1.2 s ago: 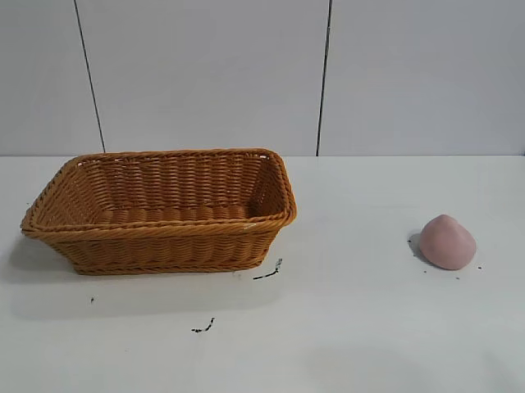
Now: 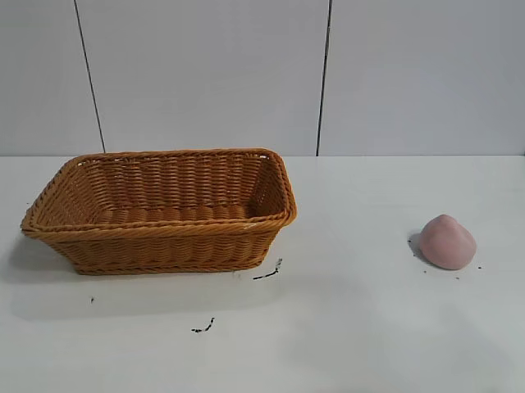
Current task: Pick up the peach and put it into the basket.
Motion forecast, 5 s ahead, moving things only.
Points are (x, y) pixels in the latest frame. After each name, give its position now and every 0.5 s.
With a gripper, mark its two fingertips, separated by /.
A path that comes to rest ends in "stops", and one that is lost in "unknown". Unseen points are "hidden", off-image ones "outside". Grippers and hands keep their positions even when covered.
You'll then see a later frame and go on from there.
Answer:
pink peach: (447, 242) (447, 242) (447, 242) (447, 242) (447, 242) (453, 198) (460, 139) (422, 67) (294, 62) (181, 144) (178, 199)
black robot gripper: outside outside (445, 156)/(523, 151) (421, 212)/(500, 207) (411, 248)/(488, 243) (427, 207)/(475, 206) (451, 147)/(461, 149) (413, 75)/(419, 78) (287, 71)/(293, 74) (175, 153)/(182, 157) (149, 178)/(192, 170)

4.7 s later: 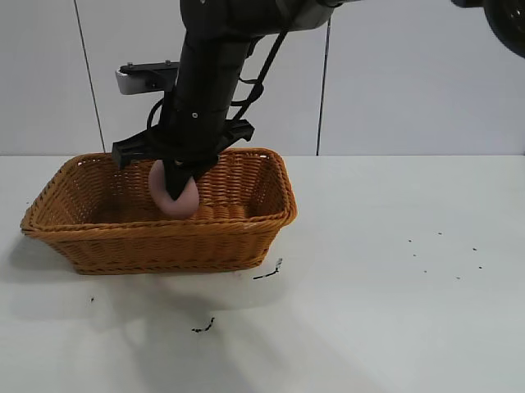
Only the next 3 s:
pink peach: (174, 188) (181, 207) stops
black robot gripper: (169, 196)/(175, 199) (134, 165)/(205, 148) (235, 85)/(302, 81) (396, 82)/(464, 82) (440, 53)/(510, 51) outside outside

